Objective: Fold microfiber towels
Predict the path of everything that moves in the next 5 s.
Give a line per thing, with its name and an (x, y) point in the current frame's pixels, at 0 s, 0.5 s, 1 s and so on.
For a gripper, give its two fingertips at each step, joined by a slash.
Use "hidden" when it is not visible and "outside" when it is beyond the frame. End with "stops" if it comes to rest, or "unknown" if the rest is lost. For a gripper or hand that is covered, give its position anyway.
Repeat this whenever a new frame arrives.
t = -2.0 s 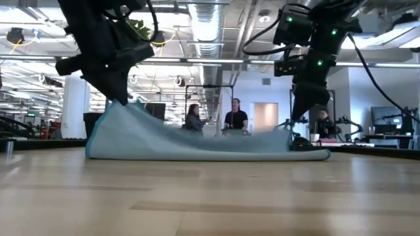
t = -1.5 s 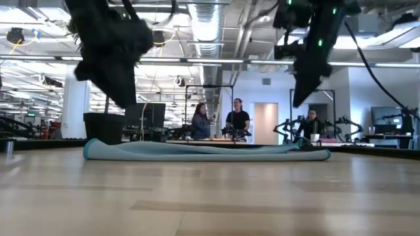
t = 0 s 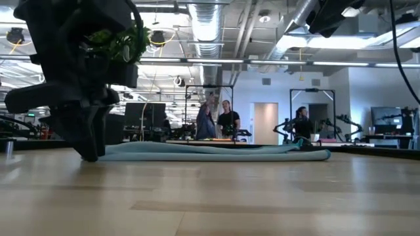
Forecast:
light blue microfiber towel: (203, 152) (207, 150) (215, 146) (243, 144) (266, 144) (268, 147) (270, 149) (272, 151) (272, 151) (272, 151) (276, 151)
robot's left gripper: (101, 158)/(94, 163) (97, 161)/(97, 161) (152, 119)/(152, 119) (234, 108)/(234, 108) (290, 113)/(290, 113) (297, 119)/(299, 119) (277, 109)/(283, 108) (253, 45)/(258, 41) (242, 16)/(248, 10) (239, 7)/outside (236, 8)/(243, 1)
robot's right gripper: (321, 18)/(311, 32) (322, 17)/(311, 32) (328, 1)/(317, 17) (329, 1)/(318, 17) (331, 3)/(320, 19) (333, 5)/(321, 21) (354, 20)/(339, 33) (361, 78)/(342, 83) (332, 113)/(314, 110) (324, 148)/(305, 144) (316, 162)/(299, 158)

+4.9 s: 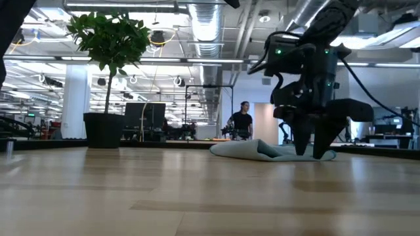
light blue microfiber towel: (272, 151) (292, 147) (312, 143) (328, 140) hidden hidden hidden hidden hidden hidden hidden
robot's left gripper: (237, 8)/(244, 0) (236, 7)/outside (234, 1)/outside outside outside outside outside outside outside outside outside
robot's right gripper: (317, 160)/(299, 157) (308, 163)/(298, 161) (311, 157)/(310, 157) (371, 116)/(370, 116) outside outside outside outside outside outside outside

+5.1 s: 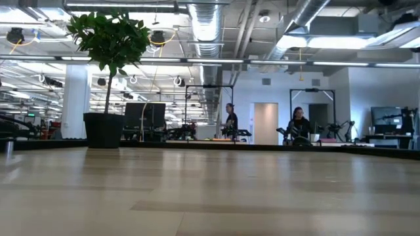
robot's left gripper: outside outside outside (110, 16)/(110, 16) (107, 35)/(107, 35) (109, 43)/(109, 43) (109, 53)/(109, 53) stops
robot's right gripper: outside outside outside outside outside (349, 32)/(349, 33) (336, 54)/(334, 56) stops

